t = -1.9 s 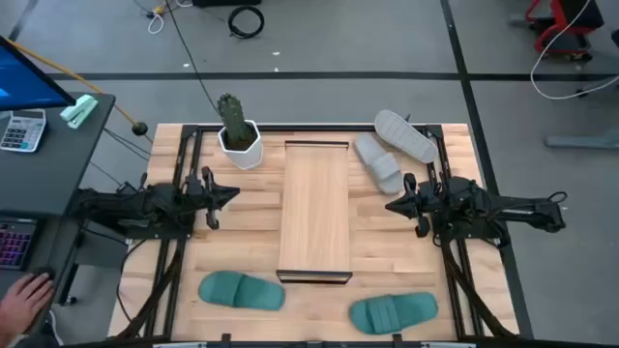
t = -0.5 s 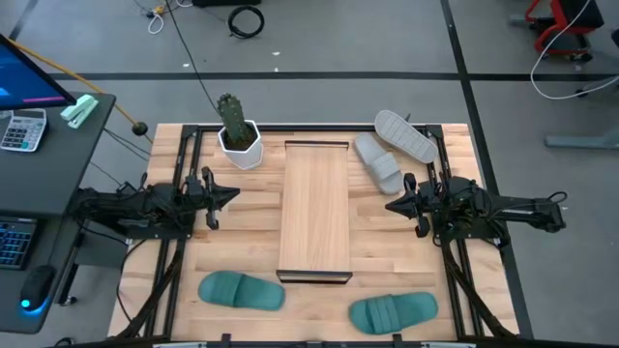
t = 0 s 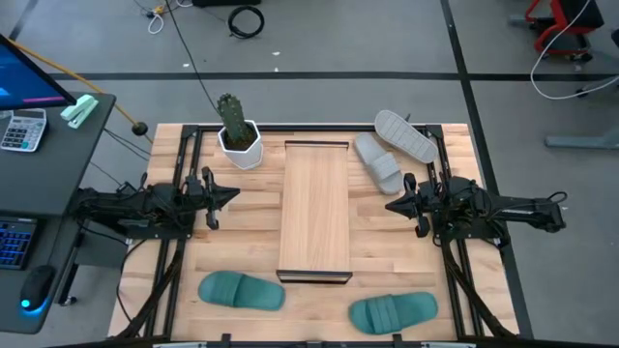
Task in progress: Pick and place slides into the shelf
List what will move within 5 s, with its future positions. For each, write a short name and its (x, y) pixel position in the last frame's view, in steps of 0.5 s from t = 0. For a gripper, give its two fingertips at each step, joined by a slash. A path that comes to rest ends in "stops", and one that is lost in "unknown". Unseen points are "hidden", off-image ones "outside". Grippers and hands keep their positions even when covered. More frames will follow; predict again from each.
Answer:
robot's left gripper: (240, 190)/(240, 191) (240, 190)/(240, 191) (240, 190)/(240, 192) (240, 190)/(240, 192) (240, 190)/(240, 191) (240, 190)/(240, 191) (239, 188)/(238, 189) (239, 188)/(239, 189) (237, 187)/(237, 189) (243, 177)/(243, 181) (266, 186)/(266, 193)
robot's right gripper: (385, 208)/(384, 206) (385, 208)/(384, 206) (385, 208)/(384, 206) (385, 208)/(384, 206) (385, 208)/(384, 206) (385, 208)/(384, 207) (384, 206)/(384, 205) (384, 191)/(384, 190) (391, 175)/(391, 175) (404, 163)/(404, 162) (413, 140)/(413, 139)

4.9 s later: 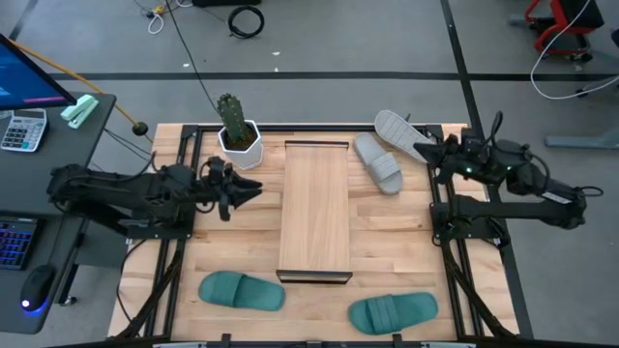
robot's left gripper: (263, 186)/(263, 192) (273, 189)/(273, 197) (273, 195)/(271, 203) (275, 200)/(274, 208) (275, 199)/(275, 207) (275, 201)/(274, 209) (259, 234)/(259, 240) (235, 262)/(237, 267) (213, 280)/(220, 283) (208, 283)/(219, 287) (205, 279)/(217, 284)
robot's right gripper: (411, 144)/(412, 144) (413, 133)/(417, 130) (408, 130)/(413, 125) (403, 136)/(410, 131) (397, 150)/(404, 146) (402, 161)/(409, 160) stops

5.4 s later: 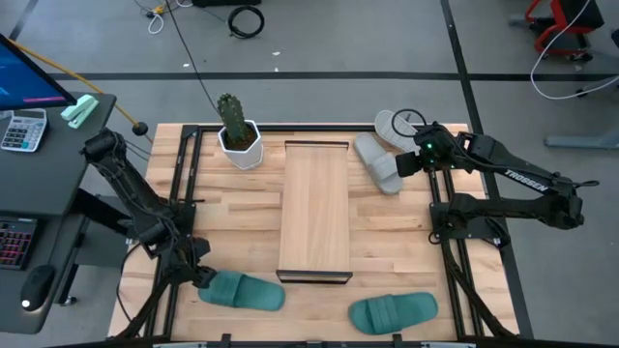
green slide sandal: (241, 291) (241, 291) (241, 291) (241, 291) (242, 291) (245, 302) (246, 317) (252, 320) (264, 316) (275, 312) (282, 299)
robot's left gripper: (195, 280)/(207, 287) (197, 277)/(209, 282) (199, 280)/(210, 286) (203, 280)/(213, 286) (206, 283)/(211, 286) (209, 293)/(210, 294) (209, 303)/(210, 304) (215, 306)/(215, 307) (224, 310)/(224, 311) (229, 310)/(229, 310) (240, 295)/(239, 295)

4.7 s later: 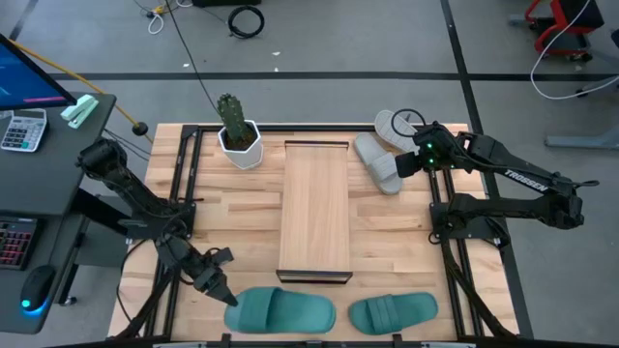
green slide sandal: (280, 310) (284, 292) (288, 268) (292, 228) (303, 199) (306, 177) (314, 176) (314, 174) (312, 170) (315, 166) (321, 162)
robot's left gripper: (235, 304)/(235, 304) (241, 292)/(241, 291) (250, 270)/(249, 270) (257, 237)/(256, 237) (267, 211)/(267, 211) (264, 185)/(264, 185) (268, 176)/(268, 177) (279, 169)/(279, 169) (271, 161)/(271, 162) (278, 165)/(278, 166) (283, 158)/(284, 158)

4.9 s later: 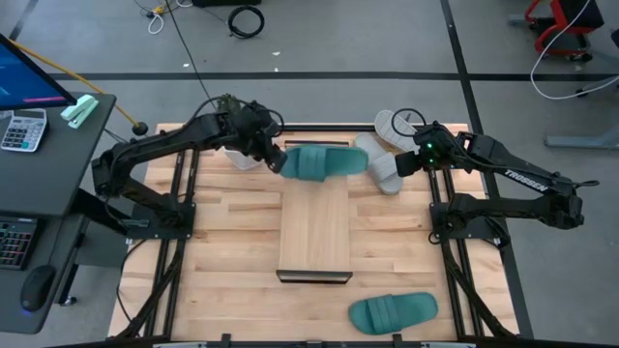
robot's left gripper: (285, 158)/(286, 159) (278, 153)/(279, 154) (277, 152)/(278, 153) (280, 153)/(281, 153) (278, 159)/(279, 159) (280, 157)/(281, 158) (278, 154)/(281, 157) (278, 153)/(281, 157) (277, 151)/(282, 157) (283, 162)/(288, 168) (289, 189)/(293, 196)

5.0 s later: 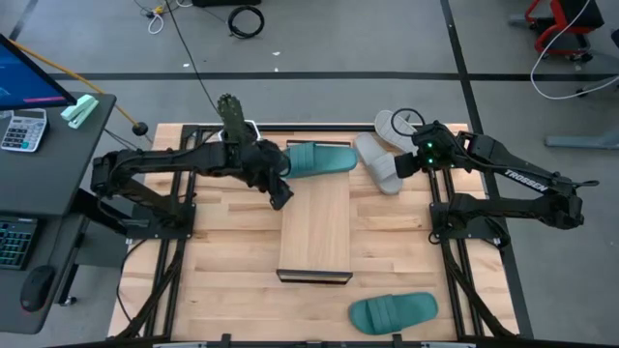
robot's left gripper: (289, 189)/(293, 196) (286, 203)/(290, 209) (271, 213)/(276, 220) (264, 220)/(268, 225) (264, 220)/(268, 226) stops
robot's right gripper: (399, 164)/(406, 162) (404, 186)/(410, 183) (409, 204)/(415, 201) (415, 234)/(421, 230) (414, 266)/(419, 263) (409, 282)/(413, 277) (409, 296)/(413, 289) (414, 298)/(416, 288) (410, 304)/(412, 291) (408, 307)/(408, 295) (407, 302)/(407, 298)

